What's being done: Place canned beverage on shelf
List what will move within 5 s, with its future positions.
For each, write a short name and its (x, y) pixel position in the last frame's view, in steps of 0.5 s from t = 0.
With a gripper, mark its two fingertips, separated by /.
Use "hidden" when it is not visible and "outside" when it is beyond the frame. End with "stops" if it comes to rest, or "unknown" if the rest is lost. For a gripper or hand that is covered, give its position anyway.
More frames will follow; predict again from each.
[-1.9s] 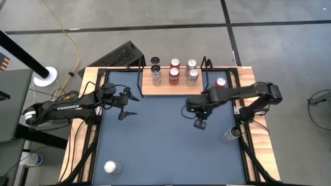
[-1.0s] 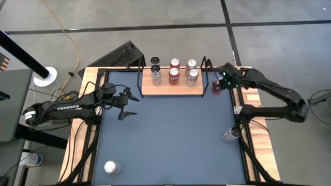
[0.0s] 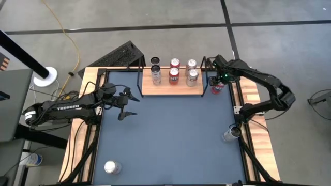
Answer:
red soda can: (218, 86) (218, 86) (219, 78) (203, 64) (182, 77) (178, 81) (175, 85) stops
robot's right gripper: (214, 84)/(225, 82) (216, 84)/(224, 83) (217, 76)/(225, 74) (203, 63)/(211, 60) (177, 79)/(184, 74) (170, 86)/(176, 81) (172, 85)/(178, 79) (172, 85)/(177, 79) (171, 87)/(177, 81) (170, 88)/(177, 80) (168, 85)/(176, 77)

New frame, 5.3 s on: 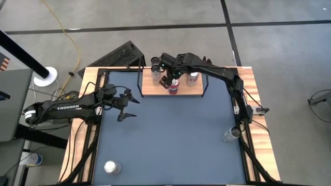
robot's left gripper: (140, 104)/(137, 116) (140, 104)/(137, 116) (140, 104)/(137, 116) (140, 104)/(137, 116) (140, 104)/(137, 116) (140, 104)/(137, 116) (140, 104)/(137, 116) (141, 114)/(135, 126) (142, 114)/(137, 126) (142, 111)/(139, 123) (143, 110)/(139, 123)
robot's right gripper: (166, 82)/(173, 74) (168, 102)/(173, 93) (171, 99)/(172, 95) (174, 90)/(174, 90) (174, 88)/(174, 88) (174, 87)/(174, 87) (174, 96)/(174, 96) (185, 126)/(185, 126) (218, 136)/(218, 136) (220, 136)/(220, 134) (229, 139)/(228, 129)

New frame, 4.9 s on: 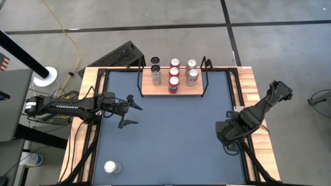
robot's right gripper: (228, 138)/(228, 130) (230, 140)/(228, 129) (222, 143)/(218, 133) (203, 141)/(200, 131) (211, 132)/(207, 122) (224, 129)/(219, 121) (216, 119)/(214, 109) (227, 134)/(234, 129) (233, 135)/(241, 133) (231, 131)/(241, 128) (233, 132)/(244, 130)

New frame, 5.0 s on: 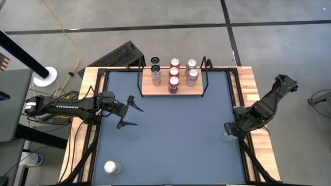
silver can with black top: (232, 134) (231, 135) (228, 135) (210, 131) (183, 111) (174, 109) (172, 111) (170, 112) (168, 114) (166, 116) hidden
robot's right gripper: (233, 132)/(244, 130) (230, 133)/(241, 132) (231, 136)/(240, 134) (212, 132)/(219, 130) (182, 110)/(188, 107) (175, 111)/(181, 105) (172, 111)/(178, 105) (172, 113)/(175, 105) (171, 112)/(164, 106) (174, 117)/(164, 114) (173, 118)/(164, 115)

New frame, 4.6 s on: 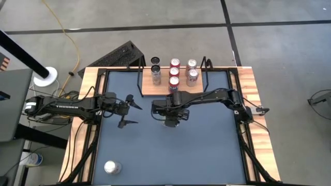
robot's left gripper: (142, 110)/(139, 122) (142, 110)/(139, 122) (142, 109)/(139, 122) (142, 110)/(139, 122) (142, 110)/(139, 122) (143, 109)/(140, 122) (155, 108)/(152, 121) (164, 105)/(165, 118) (168, 105)/(170, 118) (166, 106)/(169, 118) (167, 107)/(168, 115)
robot's right gripper: (174, 117)/(165, 114) (173, 118)/(163, 115) (169, 115)/(159, 111) (170, 113)/(160, 108) (174, 113)/(164, 107) (181, 110)/(174, 100) (182, 108)/(183, 97) (201, 104)/(205, 94) (203, 108)/(208, 99) stops

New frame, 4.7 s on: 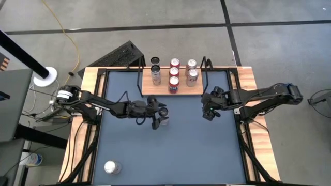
silver can with black top: (163, 116) (161, 108) (159, 100) (156, 92) (156, 89) (156, 86) (157, 85) stops
robot's left gripper: (166, 106)/(169, 117) (165, 102)/(166, 110) (159, 83)/(159, 92) (161, 84)/(160, 93) (161, 80)/(161, 89) (160, 78)/(160, 86) (160, 77)/(161, 86) (160, 77)/(161, 85) (159, 76)/(161, 84) (159, 75)/(161, 85) (161, 70)/(163, 80)

